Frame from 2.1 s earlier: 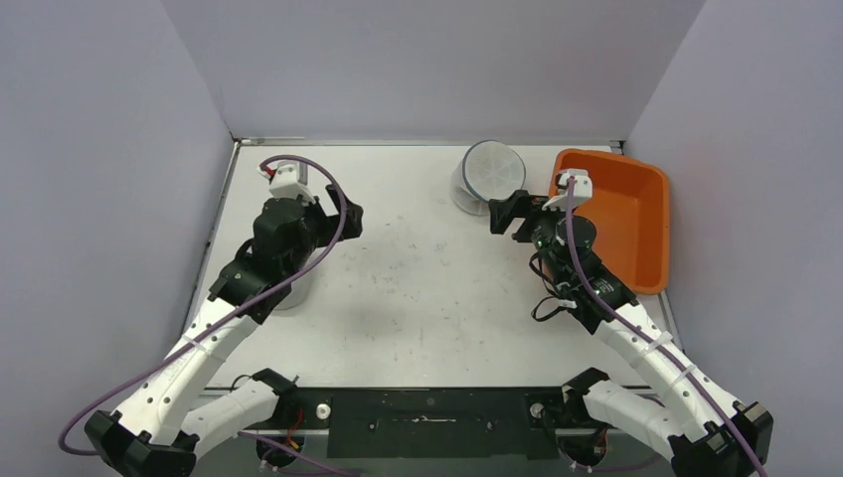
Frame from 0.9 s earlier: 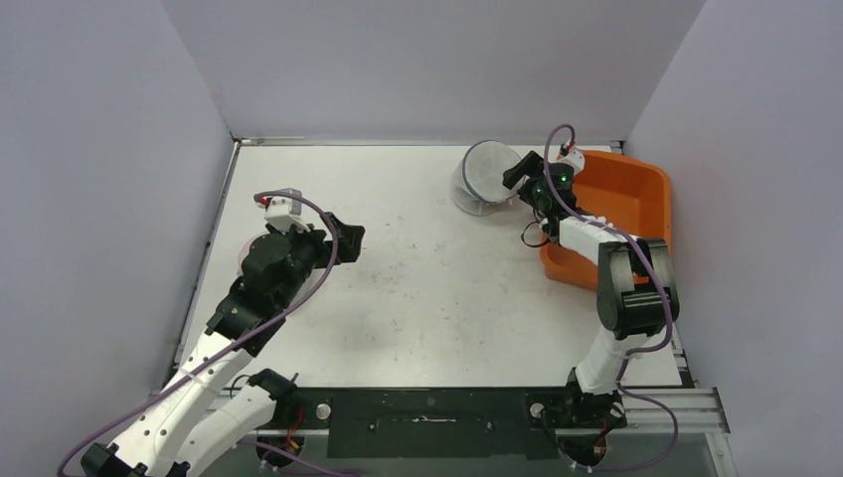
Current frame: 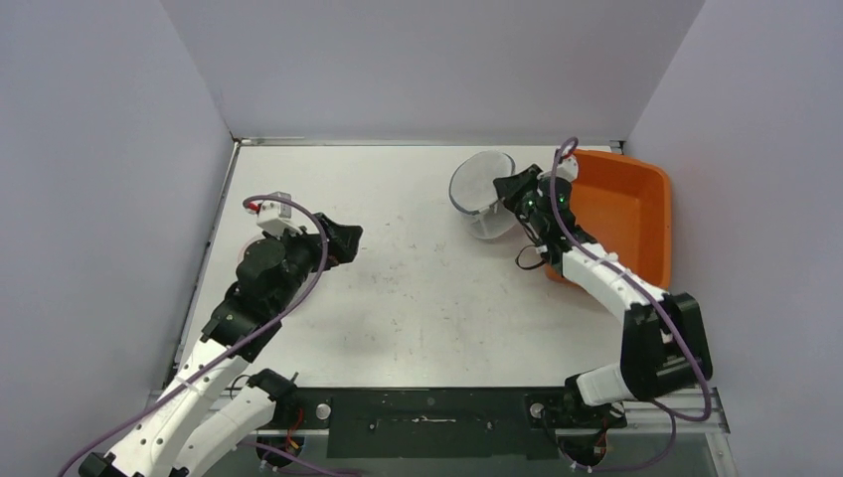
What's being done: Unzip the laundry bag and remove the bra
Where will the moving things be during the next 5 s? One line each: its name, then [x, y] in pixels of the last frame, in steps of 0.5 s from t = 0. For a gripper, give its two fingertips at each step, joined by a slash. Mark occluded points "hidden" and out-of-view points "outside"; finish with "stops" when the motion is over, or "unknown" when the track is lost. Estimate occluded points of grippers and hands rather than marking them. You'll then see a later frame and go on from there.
gray-trimmed mesh laundry bag: [485, 194] [468, 249] [447, 264] [453, 268] [452, 271] [446, 274] [428, 276] [418, 281] [410, 280] stops
robot's left gripper: [325, 234]/[359, 227] [362, 273]/[385, 260] [388, 293]/[409, 279] [407, 296]/[430, 282] [426, 293]/[440, 285] [433, 287]/[435, 286] [407, 268]/[409, 268] [404, 273]/[405, 273] [397, 269]/[398, 267] stops
robot's right gripper: [497, 181]/[500, 183] [481, 240]/[483, 242] [467, 264]/[469, 266] [471, 269]/[473, 272] [471, 272]/[473, 274] [465, 276]/[470, 279] [457, 259]/[491, 260] [454, 284]/[477, 278] [435, 298]/[453, 285] [422, 296]/[434, 287] [417, 296]/[426, 288]

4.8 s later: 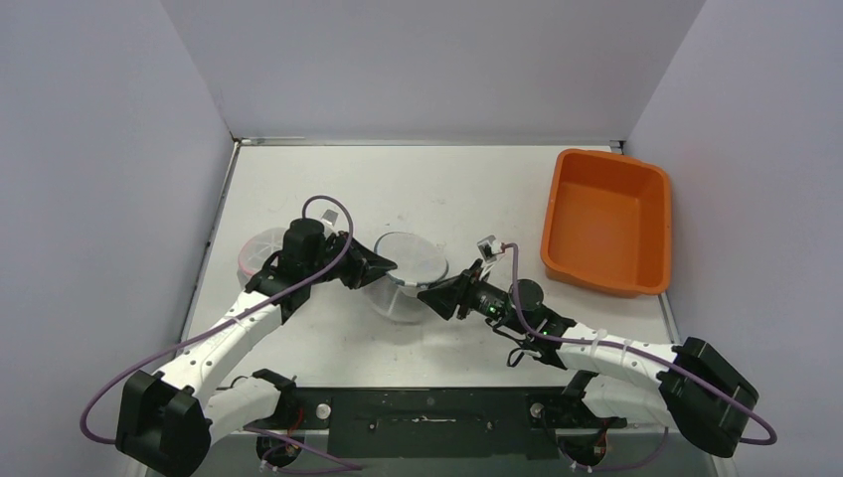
gray-trimmed mesh laundry bag: [404, 278] [404, 278] [403, 279] [409, 279] [416, 278] [421, 278] stops
robot's left gripper: [394, 266]/[395, 264] [393, 266]/[394, 265] [393, 269]/[394, 267] [393, 268]/[394, 266] [399, 266]/[399, 264] [409, 264]/[411, 263] [387, 269]/[409, 254] [374, 303]/[393, 285] [396, 306]/[409, 295] [402, 294]/[405, 291] [407, 285]/[409, 283]
robot's right gripper: [418, 294]/[428, 286] [416, 294]/[425, 288] [417, 292]/[423, 288] [419, 291]/[421, 289] [439, 287]/[441, 286] [445, 304]/[448, 302] [445, 305]/[449, 304] [433, 308]/[436, 307] [419, 310]/[423, 308] [416, 314]/[419, 312] [429, 310]/[433, 308]

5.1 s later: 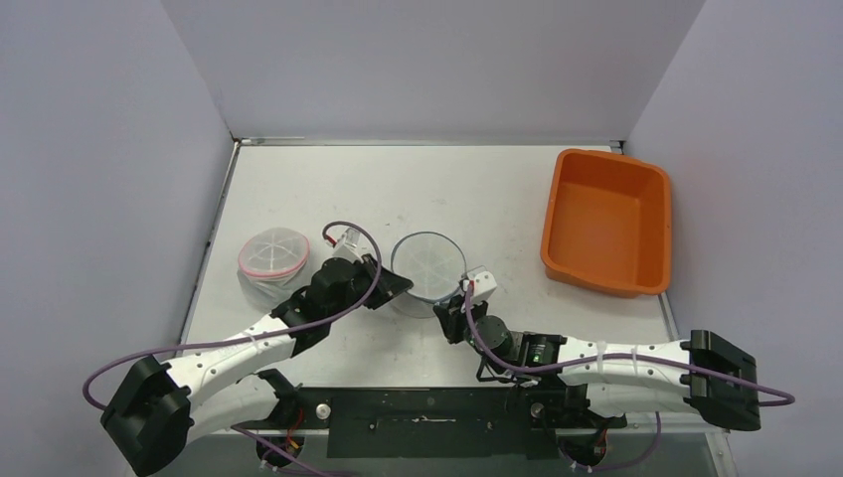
robot's left gripper: [408, 282]/[410, 281] [417, 274]/[424, 271] [395, 293]/[418, 279] [400, 305]/[417, 289] [404, 295]/[411, 288] [407, 287]/[409, 285] [410, 277]/[414, 275] [388, 280]/[415, 266] [387, 301]/[407, 284] [400, 289]/[402, 287] [395, 278]/[396, 277]
robot's right gripper: [435, 307]/[439, 306] [447, 305]/[450, 303] [436, 309]/[440, 307] [416, 311]/[420, 309] [416, 312]/[420, 309] [430, 312]/[434, 310] [444, 309]/[447, 307] [432, 310]/[435, 308] [414, 309]/[417, 307] [413, 309]/[416, 307] [431, 301]/[434, 299]

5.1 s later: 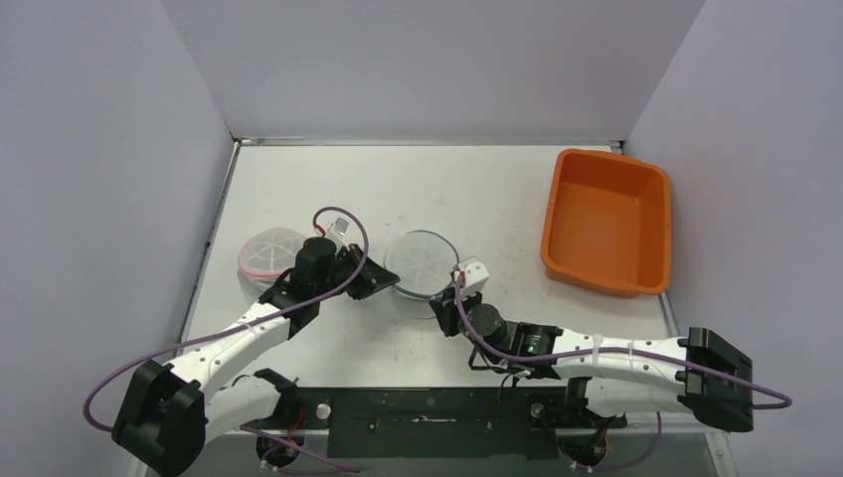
gray-trimmed mesh laundry bag: [421, 274] [418, 275] [404, 276] [396, 278] [397, 281] [400, 283] [405, 282] [411, 279] [444, 272] [445, 275] [434, 275]
robot's left gripper: [396, 278]/[397, 277] [393, 279]/[395, 278] [372, 292]/[396, 278] [387, 311]/[408, 292] [379, 316]/[396, 293] [394, 326]/[409, 302] [396, 307]/[402, 298] [399, 290]/[400, 289] [424, 269]/[426, 268] [391, 271]/[414, 255] [402, 304]/[426, 287]
robot's right gripper: [431, 301]/[435, 299] [429, 307]/[432, 305] [420, 308]/[423, 306] [404, 304]/[407, 302] [410, 302]/[413, 300] [420, 310]/[423, 308] [417, 316]/[420, 314] [433, 308]/[436, 307] [444, 309]/[447, 307] [430, 315]/[433, 313] [418, 309]/[421, 307]

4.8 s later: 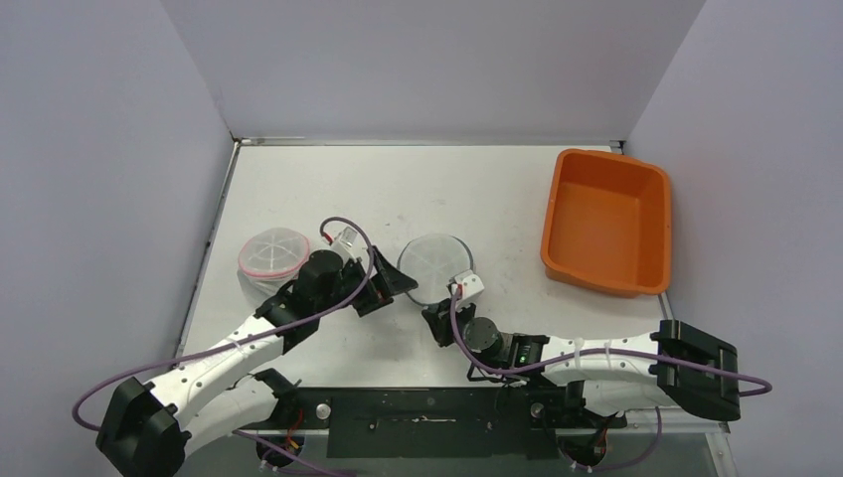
gray-trimmed mesh laundry bag: [435, 274] [432, 275] [434, 276] [437, 277] [429, 272] [417, 273] [417, 277] [418, 277] [421, 280] [426, 278] [432, 277]
robot's left gripper: [392, 297]/[415, 282] [408, 296]/[420, 284] [414, 285]/[415, 284] [414, 277]/[415, 276] [399, 281]/[426, 268] [377, 308]/[401, 290] [399, 302]/[413, 290] [404, 291]/[406, 289] [406, 286]/[407, 285] [412, 269]/[426, 257] [380, 298]/[402, 281]
robot's right gripper: [423, 311]/[427, 309] [417, 311]/[420, 309] [426, 308]/[429, 306] [451, 306]/[455, 304] [438, 311]/[442, 310] [411, 311]/[415, 308] [405, 316]/[408, 314] [420, 314]/[424, 311] [441, 307]/[445, 306] [430, 318]/[434, 316] [415, 318]/[418, 315]

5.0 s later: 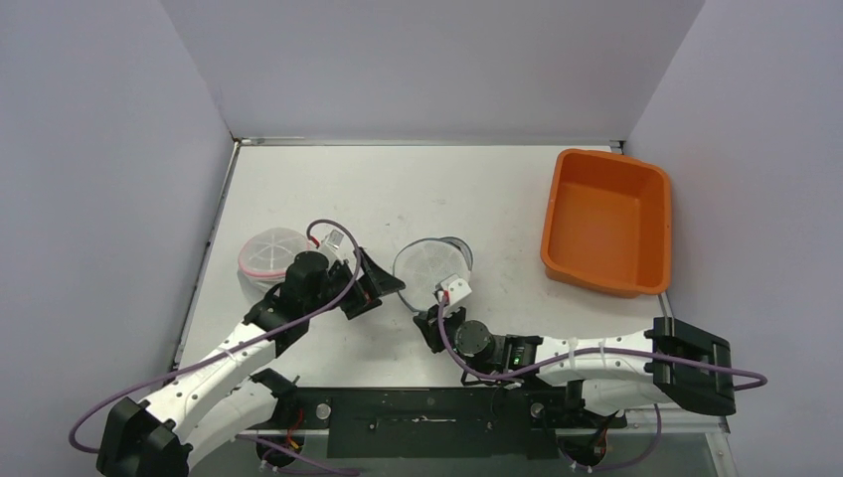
robot's left gripper: [381, 299]/[403, 283] [408, 297]/[417, 291] [412, 289]/[414, 288] [417, 276]/[426, 270] [390, 298]/[413, 284] [401, 299]/[422, 283] [407, 283]/[413, 278] [410, 280]/[411, 279] [408, 282]/[410, 281] [402, 283]/[403, 282] [400, 282]/[401, 281]
robot's right gripper: [414, 318]/[418, 316] [410, 316]/[413, 314] [430, 311]/[434, 308] [450, 305]/[453, 303] [432, 309]/[436, 307] [417, 306]/[420, 304] [422, 304]/[425, 302] [438, 302]/[441, 301] [452, 301]/[456, 299] [441, 301]/[474, 293] [432, 288]/[457, 299]

